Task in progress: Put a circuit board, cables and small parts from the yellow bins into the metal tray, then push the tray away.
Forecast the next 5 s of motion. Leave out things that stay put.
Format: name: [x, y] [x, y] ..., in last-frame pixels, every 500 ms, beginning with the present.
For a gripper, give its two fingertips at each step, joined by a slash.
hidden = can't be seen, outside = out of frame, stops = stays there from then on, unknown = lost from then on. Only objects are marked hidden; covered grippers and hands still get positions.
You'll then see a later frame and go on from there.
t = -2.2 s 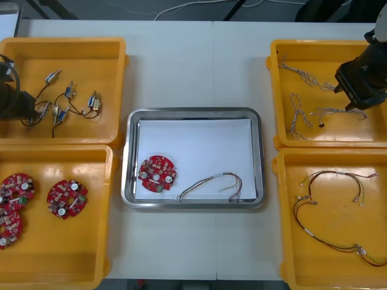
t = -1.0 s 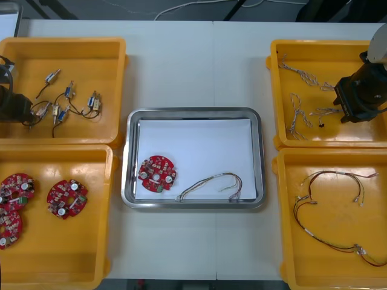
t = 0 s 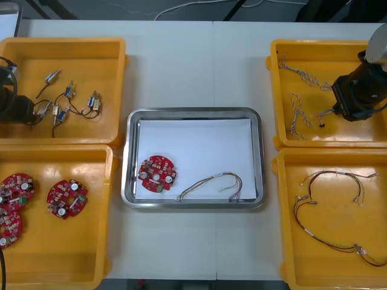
gray twisted cable: [338, 113] [346, 105] [355, 97] [364, 90] [360, 83] [341, 88] [333, 92] [325, 96] [325, 99] stops
small solenoid with black wire: [41, 112] [41, 112] [41, 112] [41, 110] [40, 110] [39, 109] [32, 101] [25, 92] [62, 86] [99, 96] [122, 116]
robot's left gripper: [33, 120]/[20, 120] [34, 118]/[21, 118] [34, 117]/[21, 117] [39, 120]/[27, 120] [35, 119]/[28, 118] [37, 119]/[32, 119] [30, 115]/[25, 114] [24, 99]/[18, 97] [61, 94]/[55, 93] [98, 105]/[92, 104] [130, 133]/[123, 134]
robot's right gripper: [335, 111]/[336, 112] [333, 108]/[333, 109] [352, 93]/[353, 94] [360, 85]/[361, 86] [356, 79]/[357, 79] [336, 90]/[337, 90] [325, 93]/[325, 93] [322, 101]/[323, 101] [322, 104]/[322, 104] stops

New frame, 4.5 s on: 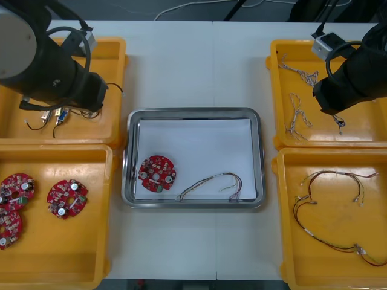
gray twisted cable: [325, 100] [325, 100] [325, 100] [325, 100] [325, 100] [325, 100] [324, 100] [324, 100] [316, 103] [281, 114] [246, 124]
small solenoid with black wire: [99, 96] [122, 116] [141, 131] [147, 127] [148, 125] [149, 122] [151, 122] [152, 124] stops
robot's left gripper: [98, 105]/[92, 104] [130, 133]/[123, 134] [142, 147]/[135, 147] [145, 140]/[139, 141] [149, 134]/[143, 134] [149, 126]/[143, 127] [150, 127]/[145, 127] [158, 127]/[139, 128] [163, 118]/[144, 119] [142, 95]/[120, 98] [104, 73]/[82, 78]
robot's right gripper: [322, 105]/[322, 104] [322, 105]/[322, 105] [322, 105]/[322, 105] [322, 105]/[322, 105] [322, 105]/[322, 105] [322, 105]/[322, 105] [322, 105]/[323, 105] [322, 105]/[323, 105] [317, 108]/[318, 107] [287, 124]/[288, 124] [243, 130]/[244, 129]

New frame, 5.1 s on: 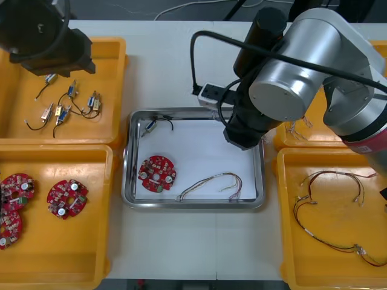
gray twisted cable: [239, 126] [217, 132] [212, 140] stops
robot's left gripper: [93, 71]/[71, 74] [61, 80]/[39, 81] [51, 73]/[29, 76] [49, 84]/[28, 86] [49, 88]/[29, 85] [46, 91]/[26, 89] [49, 103]/[31, 100] [47, 110]/[29, 107] [47, 114]/[29, 110] [54, 116]/[36, 112] [54, 120]/[37, 116]
robot's right gripper: [237, 131]/[237, 131] [216, 135]/[216, 134] [210, 146]/[210, 146] [210, 155]/[210, 137] [217, 151]/[217, 133] [240, 134]/[249, 118] [267, 108]/[285, 99] [305, 109]/[327, 108] [336, 122]/[360, 123] [358, 138]/[382, 142] [364, 153]/outside

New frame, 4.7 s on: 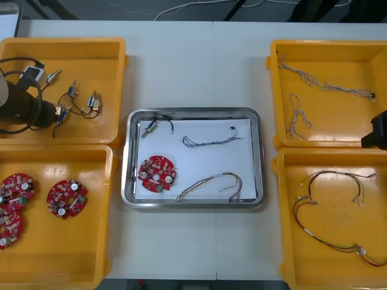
small solenoid with black wire: [43, 117] [43, 117] [43, 117] [43, 117] [44, 116] [45, 114] [46, 112] [45, 105] [65, 104] [102, 111] [140, 121]
robot's left gripper: [55, 118]/[38, 114] [53, 123]/[37, 120] [53, 122]/[37, 118] [53, 121]/[39, 118] [52, 120]/[39, 118] [48, 119]/[43, 119] [52, 119]/[47, 118] [52, 112]/[47, 110] [68, 107]/[62, 107] [115, 121]/[109, 122] [148, 126]/[142, 126]
robot's right gripper: [363, 145]/outside [364, 158]/outside [365, 162]/outside stops

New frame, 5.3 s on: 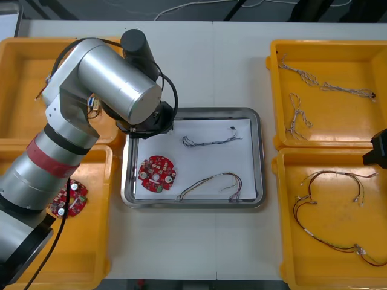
robot's left gripper: [156, 128]/[151, 128] [158, 133]/[152, 134] [166, 137]/[160, 137] [167, 138]/[162, 138] [173, 137]/[155, 137] [171, 129]/[152, 131] [134, 105]/[113, 109] [90, 97]/[69, 98] [58, 124]/[36, 123] [37, 140]/[15, 140] [36, 139]/[14, 140]
robot's right gripper: [365, 162]/outside [365, 162]/outside [365, 162]/outside [365, 162]/outside [365, 162]/outside [365, 162]/outside [365, 162]/outside [338, 153]/[362, 150] [301, 165]/[320, 155] [265, 175]/[275, 156] [233, 182]/[235, 161]

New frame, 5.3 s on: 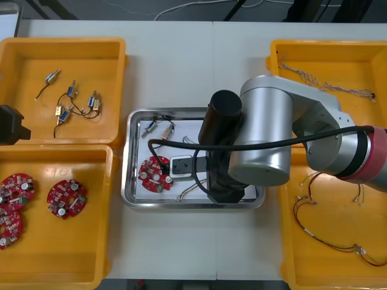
metal tray lined with paper: [193, 158] [193, 158] [193, 158] [193, 158] [193, 159] [196, 147] [198, 132] [196, 118] [201, 100] [203, 84] [203, 74]
round red circuit board: [157, 173] [157, 173] [157, 173] [157, 173] [158, 174] [160, 163] [164, 147] [161, 135] [167, 117] [170, 101] [172, 91]
multicolored wire harness: [212, 185] hidden hidden hidden hidden hidden hidden hidden [221, 121] [222, 109] [223, 98]
gray twisted cable: [211, 140] [211, 140] [211, 140] [211, 140] [212, 142] [215, 131] [218, 118] [212, 104] [215, 86] [218, 72] [220, 63]
small solenoid with black wire: [154, 126] [154, 126] [154, 126] [154, 126] [155, 126] [159, 116] [163, 103] [157, 93] [161, 76] [165, 61] [167, 52]
small solenoid with black wire: [164, 135] [164, 135] [164, 135] [164, 135] [165, 136] [169, 126] [172, 113] [167, 102] [172, 85] [176, 69] [177, 60]
robot's right gripper: [216, 193]/[215, 172] [204, 209]/[201, 188] [199, 216]/[198, 195] [197, 221]/[198, 201] [196, 212]/[197, 205] [198, 204]/[198, 197] [204, 180]/[204, 174] [201, 162]/[201, 157] [206, 143]/[206, 138] [206, 124]/[207, 119] [208, 110]/[208, 106]

